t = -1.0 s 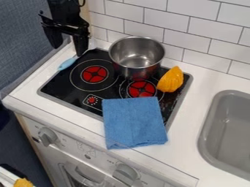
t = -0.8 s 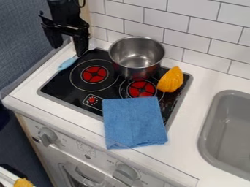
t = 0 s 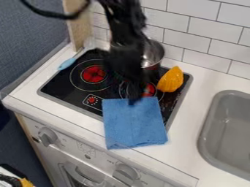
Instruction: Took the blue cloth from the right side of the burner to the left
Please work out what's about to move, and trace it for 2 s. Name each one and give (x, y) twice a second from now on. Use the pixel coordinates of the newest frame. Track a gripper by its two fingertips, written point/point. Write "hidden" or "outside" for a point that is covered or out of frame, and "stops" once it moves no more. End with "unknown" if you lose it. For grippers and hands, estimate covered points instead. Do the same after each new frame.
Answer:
blue cloth: (134, 123) (134, 122) (134, 121) (89, 96) (71, 90)
black robot gripper: (112, 89)/(132, 104) (124, 104)/(145, 120) (127, 106)/(147, 123) (80, 80)/(100, 94) (62, 75)/(81, 87)

